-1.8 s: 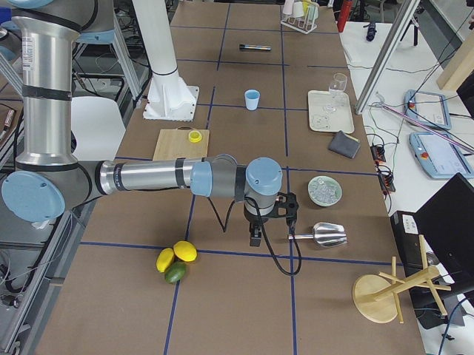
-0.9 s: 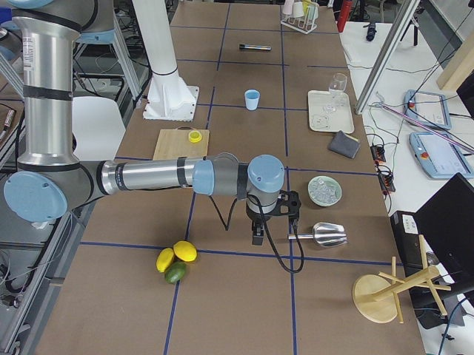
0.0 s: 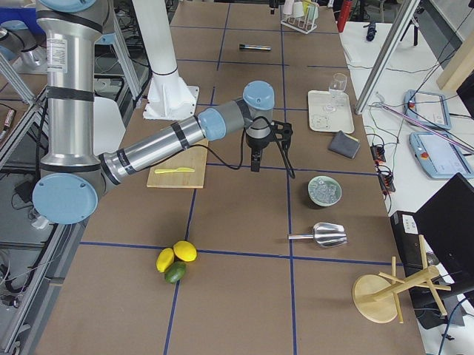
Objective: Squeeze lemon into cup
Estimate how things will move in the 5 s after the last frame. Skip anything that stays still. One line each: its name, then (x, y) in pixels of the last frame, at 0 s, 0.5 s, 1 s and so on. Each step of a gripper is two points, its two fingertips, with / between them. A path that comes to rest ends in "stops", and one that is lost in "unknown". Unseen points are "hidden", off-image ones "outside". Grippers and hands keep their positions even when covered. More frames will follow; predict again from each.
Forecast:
robot's right gripper: (258, 151)/(256, 172) (240, 128)/(237, 145) (216, 123)/(212, 138) (205, 126)/(202, 140) (199, 127)/(196, 141) (197, 128)/(195, 141) (198, 129)/(195, 141) (198, 132)/(197, 140) (202, 132)/(201, 140) (203, 132)/(202, 137) (202, 128)/(201, 134)

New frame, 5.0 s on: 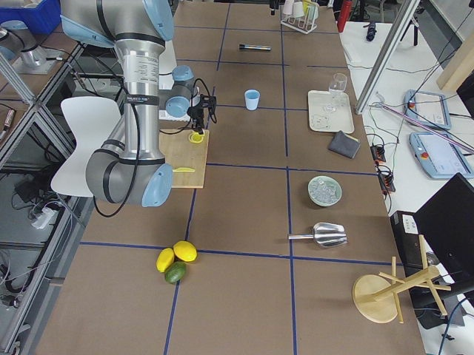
lemon slice: (199, 132) (208, 119) (216, 106) (230, 94) (247, 84) (250, 86) (254, 89) hidden hidden hidden hidden
lemon slice: (198, 136) (204, 140) (209, 143) hidden hidden hidden hidden hidden hidden hidden hidden
robot's left gripper: (275, 9)/(271, 15) (275, 9)/(271, 15) (276, 9)/(271, 15) (276, 9)/(271, 15) (276, 9)/(271, 15) (276, 9)/(271, 15) (276, 9)/(271, 15) (276, 9)/(271, 14) (274, 12)/(271, 17) (264, 28)/(262, 35) (260, 36)/(259, 44)
robot's right gripper: (202, 128)/(201, 134) (206, 122)/(204, 128) (215, 106)/(214, 112) (231, 86)/(230, 91) (248, 81)/(247, 86) (255, 84)/(254, 89) (256, 86)/(255, 91) (257, 81)/(254, 93) (259, 83)/(256, 95) (265, 93)/(265, 105) (274, 104)/(276, 118)

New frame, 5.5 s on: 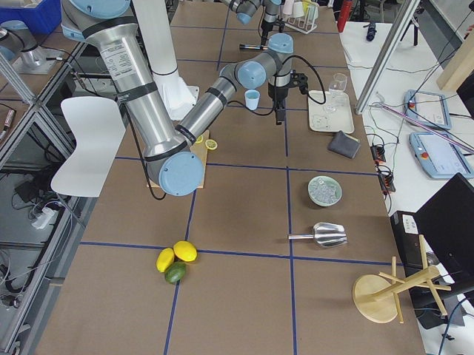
steel muddler with black tip: (256, 48) (256, 48) (256, 47) (262, 45) (277, 39) (285, 35) (291, 33) (294, 33) (281, 41) (267, 48) (261, 60)
robot's left gripper: (261, 41)/(260, 49) (260, 44)/(259, 51) (260, 47)/(259, 50) (261, 45)/(260, 47) (281, 36)/(280, 39) (297, 29)/(296, 33) (303, 27)/(301, 30) (300, 24)/(298, 26) (287, 30)/(285, 32) (269, 41)/(267, 43) (259, 57)/(257, 60)
robot's right gripper: (275, 109)/(278, 124) (275, 109)/(279, 124) (276, 108)/(279, 123) (277, 108)/(280, 124) (278, 116)/(280, 132) (276, 137)/(278, 155) (275, 172)/(279, 194) (273, 205)/(276, 230) (276, 214)/(280, 240) stops

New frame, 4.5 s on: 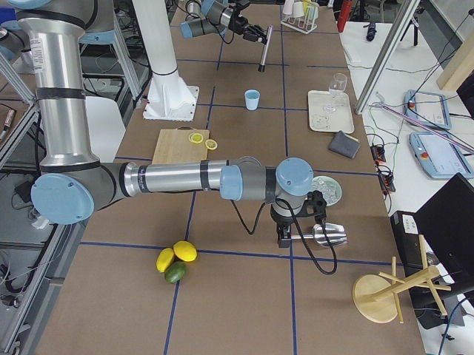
steel muddler with black tip: (266, 49) (260, 61) (255, 74) (255, 77) (256, 81) (256, 83) (256, 85) (256, 76) (256, 68) (267, 57) (272, 47)
robot's left gripper: (268, 42)/(266, 44) (259, 59)/(256, 62) (258, 66)/(255, 69) (258, 70)/(255, 72) (258, 73)/(256, 76) (258, 75)/(255, 78) (257, 77)/(255, 80) (257, 76)/(255, 78) (258, 59)/(255, 62) (270, 48)/(267, 50) (277, 41)/(273, 44)

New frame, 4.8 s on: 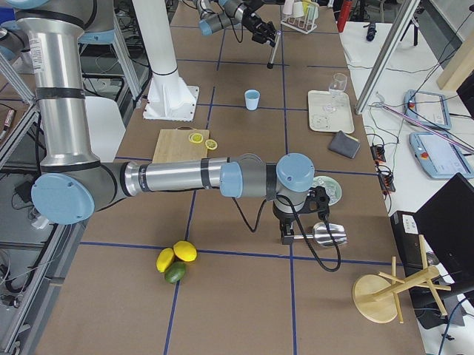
steel muddler with black tip: (275, 50) (267, 43) (261, 41) (255, 40) (252, 44) (255, 46) (258, 47) (260, 48) stops
robot's left gripper: (277, 43)/(274, 46) (272, 38)/(269, 41) (265, 37)/(262, 39) (261, 39)/(259, 41) (258, 44)/(257, 47) (259, 49)/(258, 52) (264, 46)/(264, 50) (265, 46)/(265, 49) (266, 41)/(265, 52) (276, 28)/(276, 38) (280, 0)/(278, 9)

